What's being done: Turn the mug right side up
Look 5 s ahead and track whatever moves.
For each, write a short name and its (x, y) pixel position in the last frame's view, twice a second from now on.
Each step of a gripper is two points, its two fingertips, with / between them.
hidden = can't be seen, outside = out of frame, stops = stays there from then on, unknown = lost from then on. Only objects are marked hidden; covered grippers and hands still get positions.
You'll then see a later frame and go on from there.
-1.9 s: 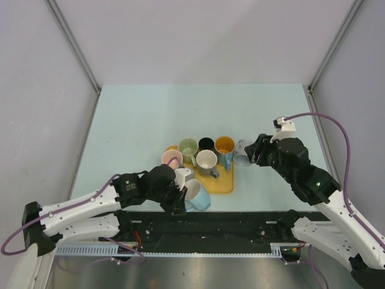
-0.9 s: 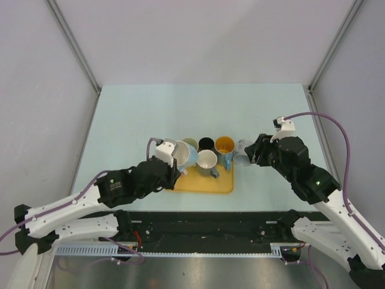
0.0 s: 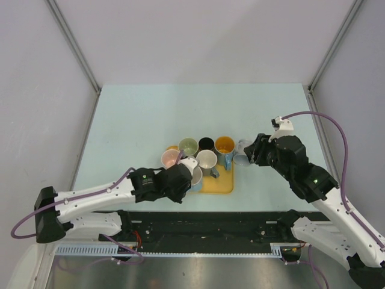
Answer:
robot's left gripper: (182, 192)/(184, 193) (184, 189)/(186, 190) (184, 191)/(186, 192) (180, 185)/(188, 190) (180, 171)/(192, 178) (175, 165)/(188, 171) (174, 167)/(187, 172) (174, 167)/(187, 173) (175, 167)/(188, 173) stops
robot's right gripper: (246, 149)/(255, 149) (247, 148)/(256, 148) (248, 149)/(258, 149) (248, 149)/(257, 149) (241, 148)/(251, 149) (239, 135)/(247, 137) (236, 138)/(244, 139) (241, 144)/(249, 145) (247, 147)/(255, 147) (250, 150)/(253, 150) (252, 150)/(254, 150)

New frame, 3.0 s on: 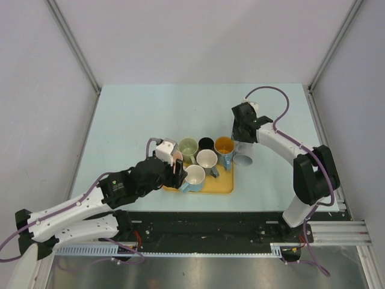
pale grey footed mug: (243, 153) (244, 153) (245, 153) (246, 153) (246, 153) (247, 153) (248, 153) (249, 153) stops
robot's left gripper: (174, 167)/(187, 172) (174, 167)/(187, 173) (175, 167)/(188, 173) (176, 168)/(189, 174) (177, 168)/(190, 174) (179, 168)/(191, 174) (181, 168)/(192, 174) (182, 167)/(193, 172) (182, 167)/(193, 173) (184, 168)/(195, 174) (194, 166)/(207, 172)
robot's right gripper: (236, 138)/(244, 140) (241, 144)/(249, 145) (247, 147)/(255, 147) (250, 150)/(253, 150) (252, 149)/(254, 150) (254, 128)/(256, 128) (260, 120)/(262, 120) (258, 120)/(260, 120) (258, 125)/(260, 126) (267, 134)/(269, 135) (267, 149)/(268, 150)

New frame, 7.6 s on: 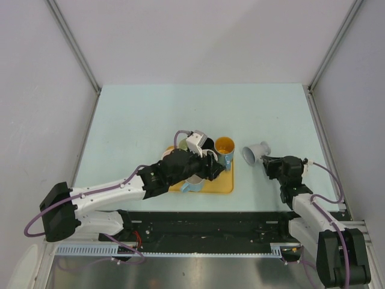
pale grey footed mug: (256, 153) (255, 152) (255, 151) (254, 150) (254, 149) (253, 148) (253, 147) (252, 146) (252, 145) stops
robot's left gripper: (213, 160)/(225, 166) (215, 163)/(227, 169) (216, 166)/(228, 171) (217, 167)/(228, 173) (217, 168)/(228, 173) (218, 169)/(229, 175) (219, 169)/(230, 174) (221, 169)/(232, 175) (221, 170)/(232, 175) (219, 171)/(230, 176) (219, 172)/(229, 177)
robot's right gripper: (264, 156)/(264, 159) (268, 151)/(270, 158) (263, 157)/(266, 163) (267, 159)/(270, 165) (268, 155)/(270, 159) (265, 151)/(267, 154) (264, 153)/(264, 153) (264, 151)/(265, 153) (269, 165)/(271, 168) (258, 167)/(260, 170) (247, 165)/(250, 170)

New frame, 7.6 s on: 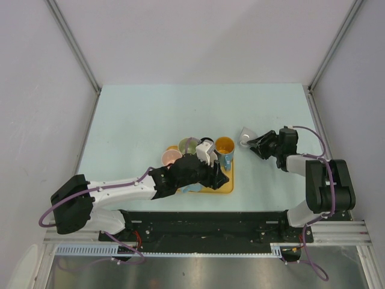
pale grey footed mug: (248, 138) (248, 133) (247, 130) (248, 128) (252, 127) (257, 123) (258, 126) (254, 137) (250, 142) (247, 146) (247, 147)
robot's left gripper: (218, 173)/(228, 179) (218, 173)/(228, 179) (218, 173)/(228, 179) (217, 173)/(228, 179) (218, 169)/(229, 175) (216, 148)/(231, 151) (244, 146)/(255, 145) (253, 156)/(261, 150) (254, 155)/(261, 149) (243, 152)/(250, 149) (221, 157)/(229, 158)
robot's right gripper: (249, 142)/(251, 147) (251, 134)/(253, 140) (248, 136)/(249, 138) (249, 135)/(249, 136) (254, 133)/(254, 134) (261, 128)/(261, 129) (263, 132)/(264, 133) (263, 133)/(263, 134) (263, 132)/(263, 132) (254, 136)/(258, 140) (249, 131)/(255, 135)

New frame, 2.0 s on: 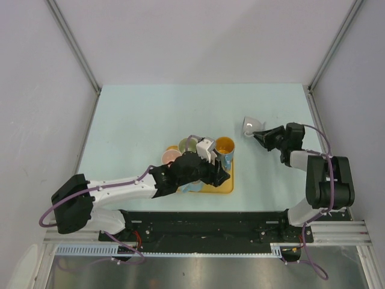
pale grey footed mug: (253, 126) (258, 123) (258, 126) (253, 137) (250, 142) (247, 146) (247, 147) (247, 147) (247, 148) (248, 149) (253, 154)
robot's left gripper: (218, 169)/(229, 175) (217, 147)/(232, 150) (244, 147)/(255, 146) (254, 156)/(261, 150) (254, 155)/(261, 149) (242, 152)/(249, 149) (220, 158)/(228, 158) (211, 163)/(220, 164) (209, 166)/(218, 166) stops
robot's right gripper: (254, 133)/(254, 134) (261, 128)/(262, 129) (263, 132)/(264, 133) (263, 133)/(263, 134) (264, 132)/(264, 132) (253, 136)/(257, 141) (249, 132)/(255, 136) (242, 121)/(250, 125) (237, 133)/(253, 134) (242, 139)/(255, 140) (252, 144)/(261, 153)

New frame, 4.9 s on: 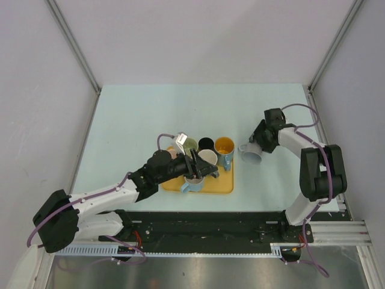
pale grey footed mug: (252, 152) (255, 158) (259, 158) (262, 154) (259, 149) (256, 149) (252, 154) (250, 158) (249, 159) (246, 157) (243, 156)
robot's left gripper: (208, 167)/(217, 167) (208, 167)/(217, 167) (209, 167)/(219, 167) (219, 151)/(231, 153) (228, 152)/(238, 148) (230, 143)/(243, 146) (228, 146)/(244, 149) (228, 152)/(244, 155) (233, 160)/(250, 164) (234, 161)/(236, 162) (234, 162)/(235, 163)
robot's right gripper: (251, 142)/(261, 149) (250, 148)/(258, 158) (265, 146)/(272, 156) (266, 141)/(274, 149) (264, 137)/(272, 142) (256, 136)/(264, 140) (250, 141)/(258, 143) (247, 145)/(256, 145) (244, 146)/(253, 146) (246, 148)/(253, 147) (247, 149)/(253, 148)

